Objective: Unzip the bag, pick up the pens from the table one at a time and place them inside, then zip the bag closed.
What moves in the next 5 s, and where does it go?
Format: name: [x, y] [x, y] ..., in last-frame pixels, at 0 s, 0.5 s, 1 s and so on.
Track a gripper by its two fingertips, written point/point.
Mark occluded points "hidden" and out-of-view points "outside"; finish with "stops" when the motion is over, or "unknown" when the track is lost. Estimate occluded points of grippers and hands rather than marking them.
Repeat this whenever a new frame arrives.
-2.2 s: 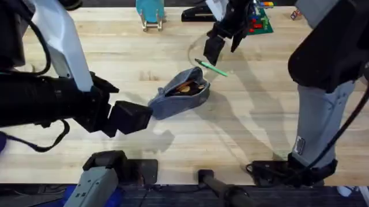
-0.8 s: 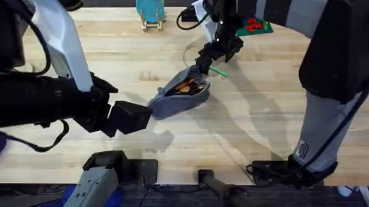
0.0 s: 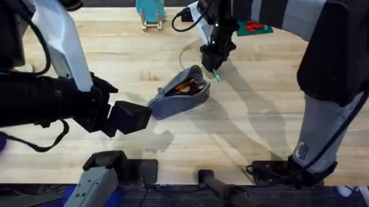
green pen: [212, 68] [213, 63] [210, 47] [202, 43] [203, 41] [207, 60] [191, 65] [190, 74] [188, 84] [188, 88] [189, 92]
robot's right gripper: [213, 70]/[213, 69] [215, 60]/[215, 60] [212, 47]/[212, 47] [203, 47]/[203, 47] [206, 42]/[206, 42] [215, 66]/[215, 66] [194, 67]/[194, 67] [194, 73]/[194, 73] [192, 85]/[192, 85] [190, 90]/[190, 90] [194, 98]/[184, 86]

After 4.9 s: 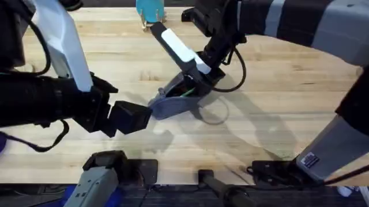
robot's left gripper: [118, 90]/[148, 107] [118, 90]/[148, 107] [118, 90]/[148, 107] [118, 89]/[147, 106] [115, 87]/[145, 104] [126, 81]/[150, 109] [141, 87]/[159, 116] [147, 99]/[161, 125] [147, 100]/[160, 126] [138, 94]/[155, 118] [140, 94]/[155, 116]
robot's right gripper: [191, 94]/[188, 91] [198, 102]/[181, 82] [194, 96]/[180, 73] [183, 78]/[183, 52] [177, 75]/[189, 55] [180, 73]/[193, 53] stops

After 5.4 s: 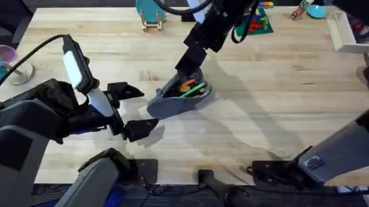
robot's right gripper: [180, 73]/[194, 54] [179, 72]/[194, 54] [156, 80]/[174, 59] [153, 82]/[176, 61] [149, 89]/[172, 68] [151, 93]/[172, 74] [149, 96]/[170, 77] [151, 98]/[167, 84] [158, 92]/[161, 90] [160, 90]/[160, 90] [162, 85]/[162, 85]

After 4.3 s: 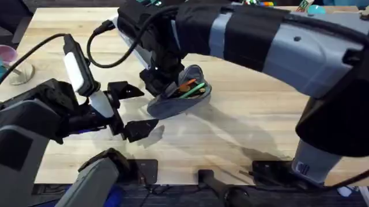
robot's right gripper: [160, 91]/[160, 91] [161, 90]/[161, 90] [165, 80]/[165, 80] [164, 67]/[164, 67] [148, 65]/[176, 49] [151, 64]/[184, 51] [146, 66]/[182, 58] [143, 72]/[179, 64] [143, 82]/[176, 74] [140, 86]/[171, 78] [146, 93]/[175, 85]

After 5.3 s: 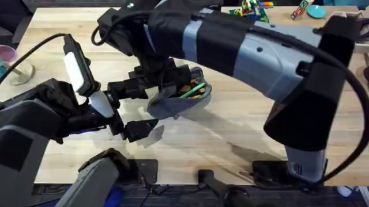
green pen: [190, 92] [190, 92] [190, 92] [190, 92] [190, 91] [187, 89] [183, 86] stops
robot's left gripper: [144, 95]/[157, 117] [144, 95]/[157, 117] [144, 94]/[157, 117] [144, 95]/[157, 117] [144, 95]/[157, 117] [144, 94]/[157, 117] [143, 92]/[156, 115] [144, 90]/[156, 113] [157, 93]/[166, 115] [162, 101]/[162, 102] [162, 101]/[162, 101]
robot's right gripper: [148, 95]/[176, 88] [154, 92]/[171, 89] [164, 91]/[165, 91] [165, 90]/[165, 90] [164, 83]/[164, 83] [163, 82]/[163, 82] [163, 82]/[163, 82] [161, 81]/[161, 81] [160, 80]/[160, 80] [160, 80]/[160, 80] [163, 80]/[163, 80]

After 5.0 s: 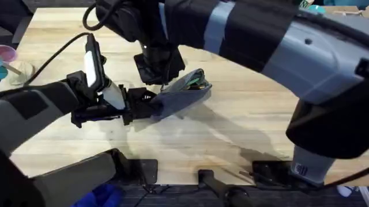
robot's right gripper: [163, 80]/[163, 80] [168, 81]/[168, 81] [176, 78]/[176, 78] [189, 69]/[189, 69] [202, 59]/[202, 59] [209, 50]/[212, 49] [192, 55]/[223, 49] [179, 70]/[209, 63] [174, 78]/[200, 68] [175, 88]/[197, 81] [171, 88]/[193, 82]

